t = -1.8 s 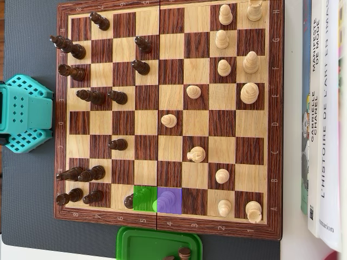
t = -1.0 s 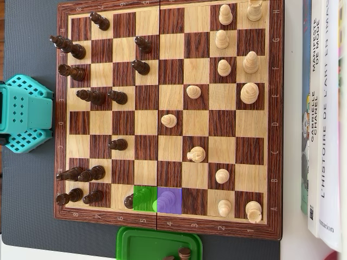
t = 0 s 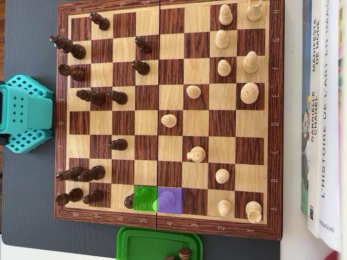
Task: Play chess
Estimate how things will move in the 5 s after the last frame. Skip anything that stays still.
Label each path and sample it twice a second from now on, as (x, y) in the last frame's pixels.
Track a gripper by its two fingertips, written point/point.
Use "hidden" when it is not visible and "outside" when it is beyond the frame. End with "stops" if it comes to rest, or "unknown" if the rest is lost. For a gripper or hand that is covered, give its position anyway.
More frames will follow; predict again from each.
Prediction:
gripper: outside outside outside (63, 160)/(57, 177) (78, 163)/(75, 177) (102, 180)/(99, 193) (114, 182)/(111, 194) (126, 197)/(123, 211) (125, 190)/(122, 207) (130, 188)/(128, 203) (134, 190)/(131, 205)

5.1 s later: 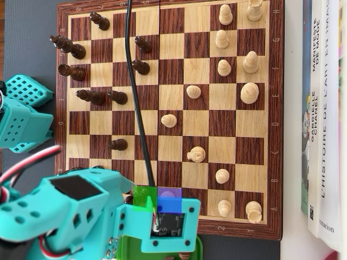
black chess queen: (138, 198) (138, 198) (138, 198) (132, 201) (127, 204) (114, 231) (120, 251) (139, 258) (146, 258) stops
gripper: (134, 190)/(131, 205) (135, 186)/(132, 201) (134, 187)/(132, 202) (135, 189)/(134, 196) (135, 189)/(134, 195) (116, 223)/(114, 229) (120, 245)/(119, 251) (125, 250)/outside (130, 240)/(127, 259) (138, 189)/(137, 209) (151, 188)/(150, 207)

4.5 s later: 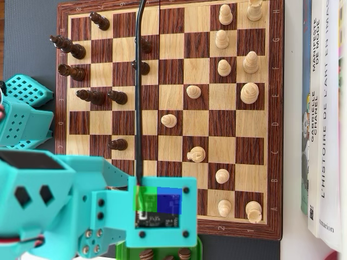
white chess queen: hidden hidden (164, 201) (164, 201) (164, 201) (164, 201) (166, 200) (166, 200) (166, 200) (165, 199) (149, 197)
gripper: (138, 189)/(137, 209) (151, 188)/(150, 207) (161, 192)/(160, 210) (161, 199)/(159, 216) (161, 199)/(159, 216) (162, 196)/(161, 214) (165, 194)/(164, 211) (164, 194)/(164, 204) (164, 194)/(164, 203) (164, 194)/(164, 200) (149, 190)/(148, 196)

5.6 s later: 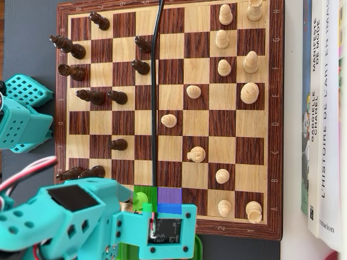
gripper: (134, 199)/(133, 205) (139, 200)/(138, 205) (139, 199)/(138, 205) (139, 199)/(138, 208) (139, 199)/(137, 214) (131, 197)/(129, 212) (118, 195)/(115, 213) (121, 189)/(117, 211) (121, 150)/(115, 181) outside outside

